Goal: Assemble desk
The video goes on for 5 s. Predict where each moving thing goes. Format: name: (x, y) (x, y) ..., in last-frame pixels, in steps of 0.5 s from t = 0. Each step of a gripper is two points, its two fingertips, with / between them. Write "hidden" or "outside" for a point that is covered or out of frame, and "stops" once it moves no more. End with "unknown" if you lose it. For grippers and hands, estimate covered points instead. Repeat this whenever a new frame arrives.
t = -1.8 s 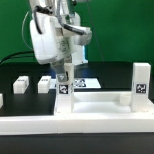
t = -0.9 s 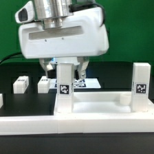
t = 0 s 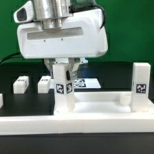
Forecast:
white desk top: (103, 105) (103, 105) (103, 105) (102, 105) (102, 105) (102, 105) (102, 105) (102, 105) (100, 106) stops
white desk leg: (141, 87) (141, 87) (141, 88) (140, 87) (139, 87) (139, 87) (139, 87) (139, 87) (137, 88) stops
gripper: (58, 79)/(69, 79) (66, 78)/(68, 80) (67, 77)/(63, 80) (68, 77)/(62, 81) (80, 58)/(72, 61) (85, 56)/(78, 59) (99, 62)/(96, 66) (98, 65)/(95, 70) (89, 83)/(86, 87) (94, 94)/(92, 101) (93, 95)/(92, 100)

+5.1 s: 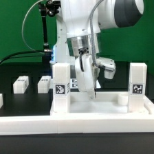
white desk top: (100, 106) (100, 105) (99, 105) (96, 104) (88, 102) (93, 100) (97, 99) (98, 98) (91, 98) (87, 99) (83, 101)
white desk leg: (62, 88) (61, 88) (61, 88) (61, 88) (68, 88) (103, 87) (119, 86) (125, 83) (126, 77) (125, 75) (116, 73)
white desk leg: (137, 88) (137, 88) (137, 87) (134, 86) (125, 80) (123, 73) (115, 70) (106, 69) (85, 68) (68, 70) (58, 72)
gripper: (93, 96)/(92, 99) (93, 97)/(93, 98) (93, 97)/(93, 98) (85, 96)/(85, 96) (72, 95)/(73, 95) (68, 95)/(70, 95) (69, 98)/(71, 98) (67, 99)/(69, 99) (68, 100)/(70, 100) (74, 102)/(75, 102) (82, 105)/(82, 104)

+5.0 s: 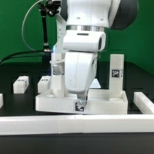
white desk top: (83, 101) (90, 103) (97, 104) (103, 105) stops
white desk leg: (116, 73) (120, 74) (125, 75) (128, 76) stops
white desk leg: (58, 72) (61, 74) (64, 75) (66, 77) stops
gripper: (82, 105)/(82, 104) (94, 106)/(94, 106) (106, 110)/(105, 109) (105, 111)/(104, 109) (106, 113)/(102, 107) (105, 113)/(102, 107) (87, 91)/(91, 87) (80, 91)/(94, 87) (21, 72)/(48, 71) (12, 71)/(44, 71) (2, 65)/(33, 64)

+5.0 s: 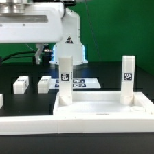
gripper: (2, 65)/(33, 64) (1, 65)/(31, 63) (1, 66)/(27, 63) (4, 70)/(28, 68) (8, 72)/(29, 69) (19, 73)/(38, 71) (21, 74)/(40, 73) (27, 79)/(45, 78) (32, 83)/(50, 82) (35, 85)/(52, 84) (39, 85)/(48, 84)

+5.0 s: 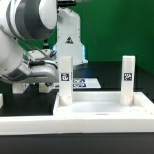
white desk leg: (47, 84) (47, 84) (51, 69) (56, 53) (65, 41) (89, 41) (94, 43) (110, 40) (115, 54) (133, 56) (134, 62)
gripper: (39, 85)/(48, 84) (39, 85)/(47, 84) (35, 74)/(42, 73) (42, 40)/(51, 38) (51, 33)/(61, 31) (83, 25)/(94, 23) (83, 23)/(95, 21) (103, 15)/(116, 11) (111, 30)/(124, 27) (128, 32)/(142, 29) (126, 37)/(141, 34)

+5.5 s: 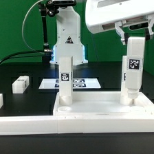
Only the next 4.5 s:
white desk top: (103, 105) (102, 105) (102, 105) (102, 105) (100, 105) (99, 105) stops
white desk leg: (128, 76) (128, 76) (127, 76) (127, 76) (126, 76) (126, 76) stops
white desk leg: (135, 67) (137, 73) (139, 78) (140, 82) (138, 82) (136, 82) (136, 84) stops
gripper: (130, 41)/(145, 38) (134, 49)/(149, 46) (134, 55)/(149, 52) (135, 58)/(150, 56) (136, 61)/(151, 59) (132, 57)/(146, 55) (124, 59)/(153, 55) (123, 60)/outside (123, 60)/outside (120, 59)/(152, 57)

